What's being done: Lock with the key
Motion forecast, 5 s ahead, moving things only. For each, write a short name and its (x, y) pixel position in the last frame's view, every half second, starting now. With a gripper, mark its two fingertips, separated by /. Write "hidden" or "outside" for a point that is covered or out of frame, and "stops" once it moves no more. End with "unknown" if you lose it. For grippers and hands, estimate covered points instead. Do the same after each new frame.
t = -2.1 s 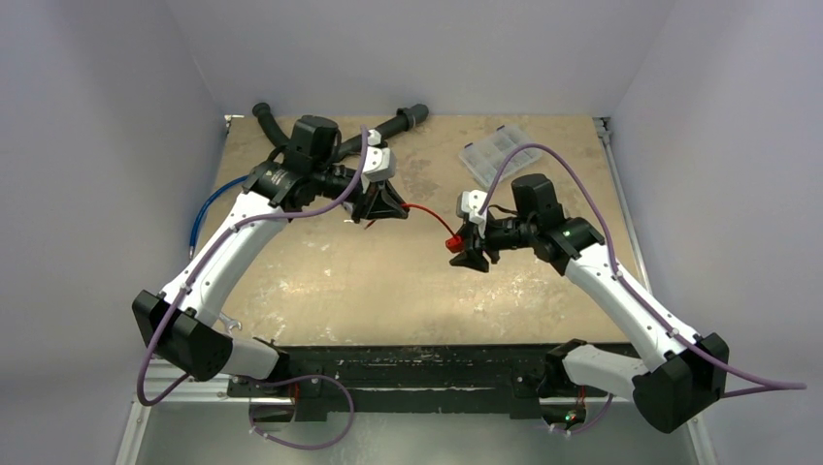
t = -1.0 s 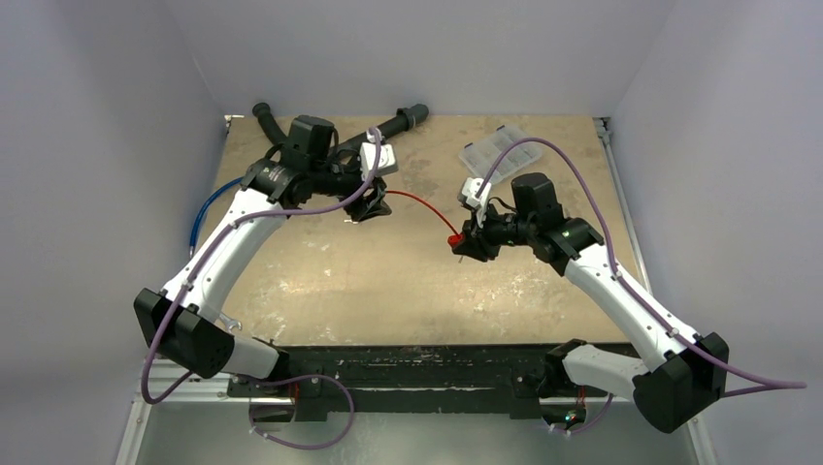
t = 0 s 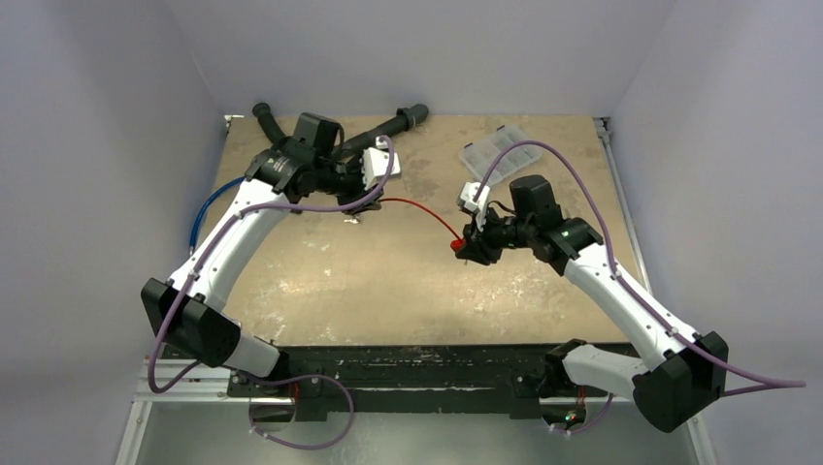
red cable padlock: (424, 216) (424, 213) (438, 184) (450, 175) (452, 175) (453, 175) (452, 177) (451, 185) (449, 194) stops
small keys for red padlock: (465, 261) (464, 261) (449, 227) (440, 220) (437, 214) (435, 212) (434, 215) (434, 225) (438, 231) (443, 233) (446, 235)
robot's left gripper: (379, 192)/(381, 205) (383, 201)/(383, 201) (415, 180)/(415, 180) (436, 163)/(436, 163) (441, 169)/(441, 169) (442, 170)/(442, 170) (443, 174)/(443, 174) (443, 186)/(443, 186) (444, 200)/(444, 200) stops
robot's right gripper: (456, 253)/(458, 245) (454, 250)/(457, 243) (441, 220)/(446, 214) (436, 206)/(440, 200) (434, 200)/(438, 194) (433, 203)/(437, 196) (432, 206)/(436, 199) (433, 214)/(436, 207) (433, 221)/(437, 215) stops

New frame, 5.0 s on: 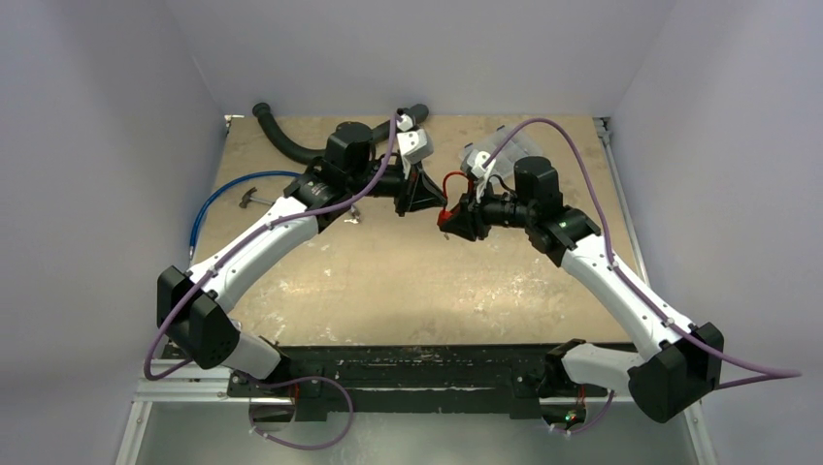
red cable padlock: (453, 198) (451, 197) (451, 173) (456, 145) (459, 136) (460, 132) (458, 136) (456, 140) (453, 148) (443, 162) (438, 166)
small keys for red padlock: (446, 235) (441, 234) (443, 216) (440, 193) (437, 185) (437, 183) (438, 186) (438, 190) (443, 198) (437, 212) (432, 212)
robot's left gripper: (448, 204)/(448, 204) (442, 200)/(442, 200) (426, 177)/(430, 191) (412, 173)/(417, 187) (433, 176)/(437, 189) (438, 172)/(441, 179) (441, 177)/(441, 177) (442, 187)/(442, 187) (417, 179)/(418, 193) (443, 172)/(444, 185) (447, 174)/(447, 177)
robot's right gripper: (438, 225)/(442, 218) (438, 222)/(442, 216) (440, 200)/(444, 194) (438, 177)/(442, 173) (436, 169)/(440, 166) (436, 165)/(440, 162) (436, 165)/(439, 162) (435, 172)/(437, 169) (437, 182)/(440, 177) (431, 197)/(433, 191) (426, 197)/(428, 191)

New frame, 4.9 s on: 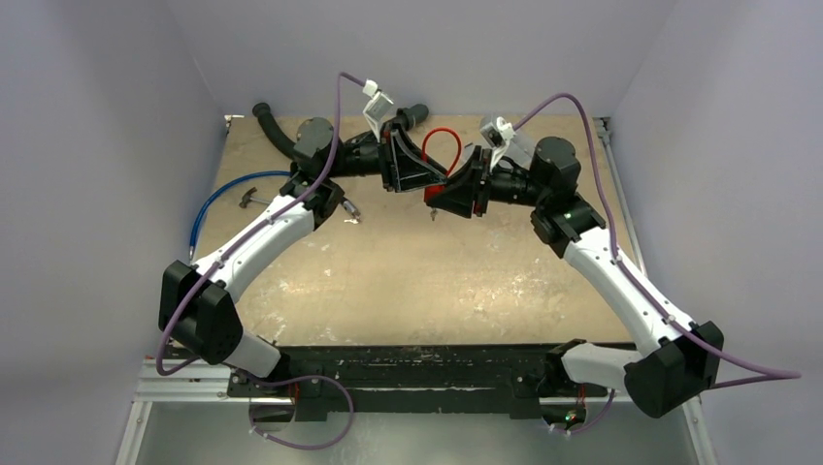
red cable padlock: (438, 166) (435, 166) (420, 124) (419, 116) (419, 114) (419, 114) (421, 115) (423, 115) (426, 113) (424, 116) (420, 124)
small keys for red padlock: (433, 213) (430, 209) (424, 177) (424, 167) (426, 168) (426, 168) (425, 170) (423, 170) (424, 168) (421, 171) (419, 178)
robot's left gripper: (447, 173)/(447, 177) (447, 175)/(447, 176) (432, 130)/(432, 130) (432, 120)/(432, 120) (432, 118)/(432, 118) (432, 118)/(432, 118) (432, 118)/(432, 118) (435, 118)/(435, 119) (438, 114)/(438, 115) (438, 114)/(438, 114) (431, 124)/(431, 124)
robot's right gripper: (427, 198)/(429, 192) (424, 198)/(425, 192) (431, 177)/(439, 159) (423, 168)/(429, 155) (418, 165)/(422, 159) (418, 163)/(421, 156) (419, 160)/(419, 159) (419, 163)/(420, 162) (422, 161)/(423, 160) (418, 164)/(418, 163) (417, 171)/(418, 170)

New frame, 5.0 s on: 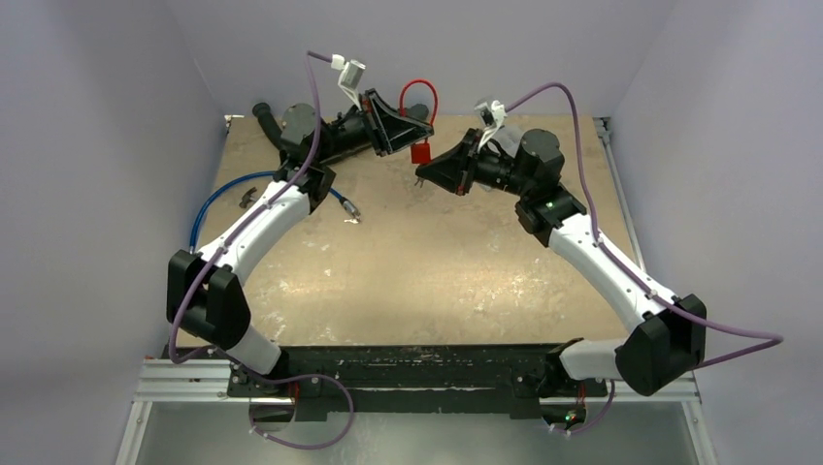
red cable padlock: (419, 125) (395, 88) (391, 77) (392, 128) (397, 165) (397, 169) (397, 170) (397, 171) (395, 166) (403, 166) (405, 162)
small keys for red padlock: (419, 179) (414, 207) (417, 206) (459, 203) (498, 229) (509, 230) stops
robot's left gripper: (430, 125)/(430, 125) (408, 87)/(409, 87) (403, 74)/(403, 75) (403, 131)/(404, 131) (406, 168)/(407, 168) (406, 172)/(407, 172) (406, 172)/(407, 172) (407, 173)/(407, 173) (404, 167)/(404, 167) (412, 167)/(413, 167) (414, 165)/(415, 165)
robot's right gripper: (417, 171)/(417, 171) (412, 203)/(412, 202) (414, 202)/(415, 201) (457, 200)/(458, 200) (494, 223)/(496, 222) (505, 224)/(506, 224) (508, 221)/(512, 220) (503, 208)/(524, 202) (468, 183)/(492, 174) (417, 192)/(442, 180) (400, 190)/(426, 182)

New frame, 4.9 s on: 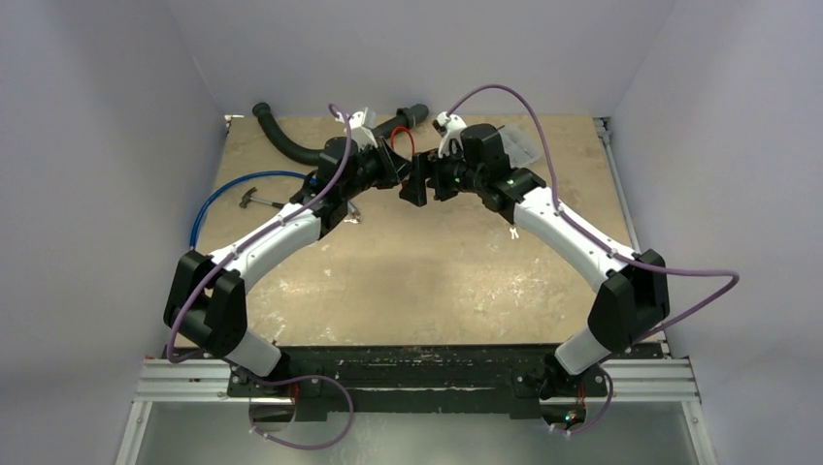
red cable padlock: (405, 162) (405, 159) (406, 159) (425, 169) (468, 192) (472, 214) stops
robot's left gripper: (414, 165)/(415, 165) (414, 163)/(415, 163) (415, 162)/(416, 162) (403, 163)/(425, 157) (367, 160)/(397, 159) (363, 175)/(394, 178) (363, 180)/(394, 183) (362, 187)/(391, 193) (357, 189)/(385, 199) (341, 191)/(366, 203) (333, 170)/(338, 193)
robot's right gripper: (401, 192)/(427, 183) (402, 185)/(423, 179) (404, 182)/(417, 179) (416, 187)/(427, 185) (466, 212)/(478, 210) (474, 236)/(486, 232) (476, 232)/(487, 227) (470, 233)/(495, 224) (466, 211)/(497, 198) (460, 203)/(491, 189) (456, 209)/(484, 193)

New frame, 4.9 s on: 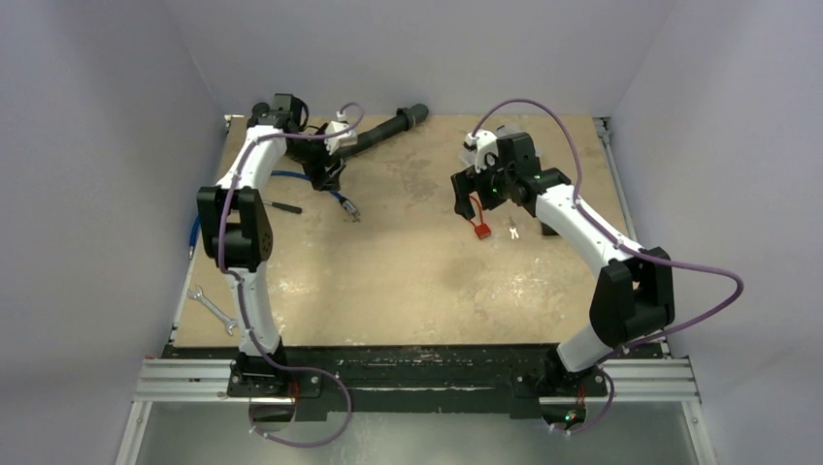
blue cable lock: (264, 197) (264, 197) (265, 197) (271, 197) (279, 190) (311, 196) (333, 200) (335, 201) (348, 203) (359, 191) (362, 189)
small keys for blue lock: (352, 221) (352, 221) (353, 219) (367, 215) (379, 216) (405, 238) (423, 249) (422, 251) (430, 246) (439, 239) (442, 237)
robot's left gripper: (332, 166)/(341, 188) (333, 189)/(329, 206) (333, 186)/(330, 196) (335, 190)/(335, 191) (345, 179)/(344, 180) (374, 193)/(374, 194) (397, 199)/(396, 200) (399, 198)/(398, 199) (339, 146)/(345, 172) (284, 192)/(296, 207) (294, 225)/(303, 234)
robot's right gripper: (456, 208)/(485, 193) (456, 208)/(484, 192) (457, 210)/(484, 193) (450, 210)/(477, 194) (433, 183)/(456, 169) (401, 213)/(418, 205) (391, 217)/(402, 213) (397, 213)/(399, 213) (409, 207)/(411, 207) (416, 196)/(418, 195) (418, 197)/(420, 195)

